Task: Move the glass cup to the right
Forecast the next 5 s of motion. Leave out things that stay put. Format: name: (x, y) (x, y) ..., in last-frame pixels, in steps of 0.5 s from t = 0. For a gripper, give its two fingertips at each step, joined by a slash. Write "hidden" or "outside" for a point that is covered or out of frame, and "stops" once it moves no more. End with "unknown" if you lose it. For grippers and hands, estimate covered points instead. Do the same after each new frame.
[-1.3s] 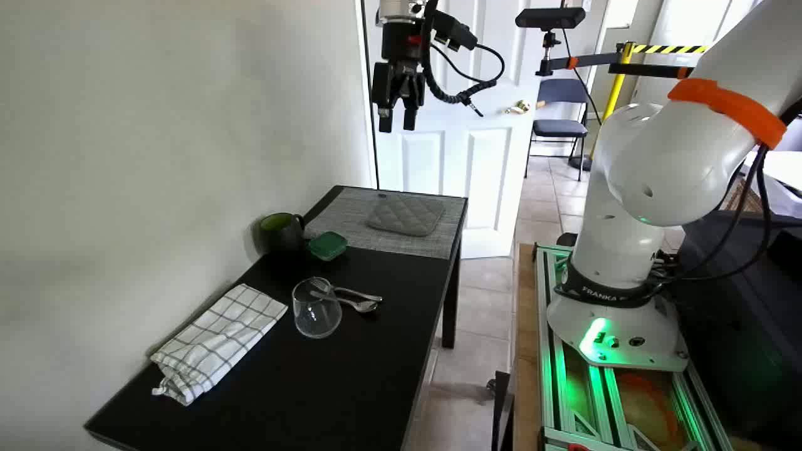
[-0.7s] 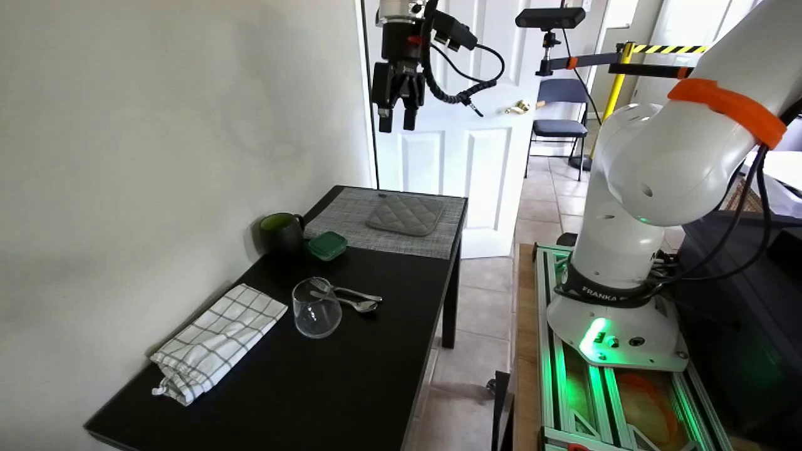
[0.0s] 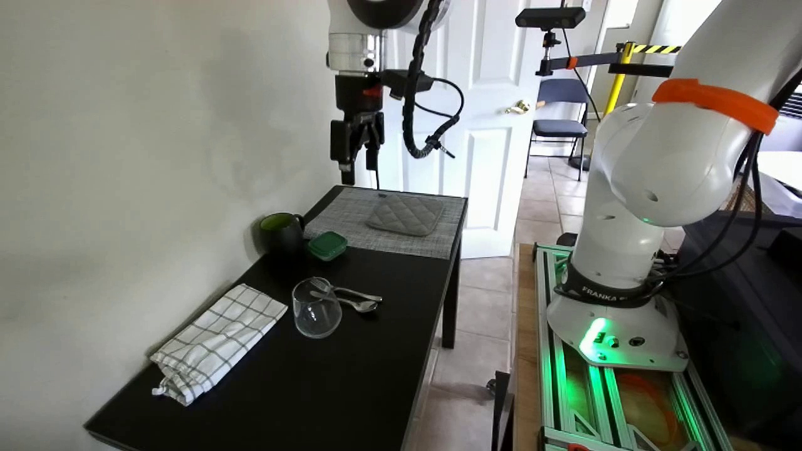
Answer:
clear glass cup: (317, 308) (317, 308) (317, 308) (317, 308) (317, 308) (317, 308) (318, 312) (317, 313) (322, 293) (336, 267) (352, 249)
gripper: (372, 170)/(352, 184) (354, 216)/(336, 239) (345, 235)/(326, 261) (340, 248)/(319, 273) (335, 260)/(316, 283) (332, 274)/(321, 288) (329, 285)/(328, 287) (328, 286)/(327, 287) (324, 273)/(323, 274) (344, 241)/(343, 242) (359, 222)/(359, 223)

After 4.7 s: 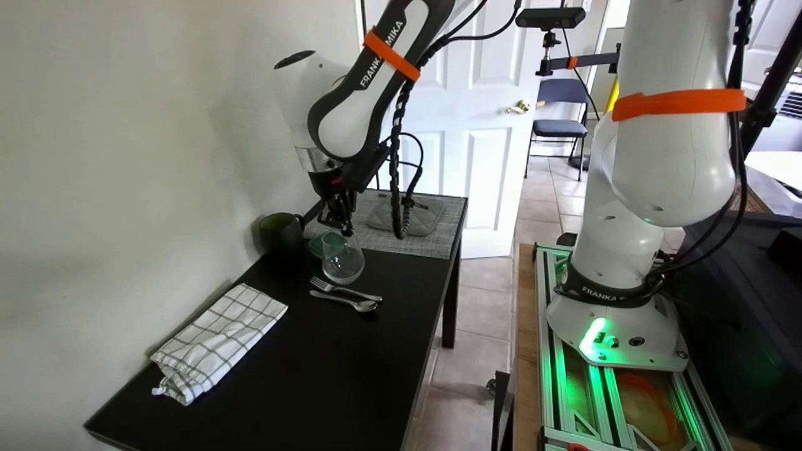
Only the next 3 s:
clear glass cup: (342, 258) (357, 244) (366, 251) (364, 255) stops
gripper: (349, 233)/(348, 234) (363, 220)/(363, 221) (373, 228)/(372, 229) (369, 233)/(369, 234) (371, 229)/(365, 240) (368, 209)/(352, 232) (360, 181)/(341, 204)

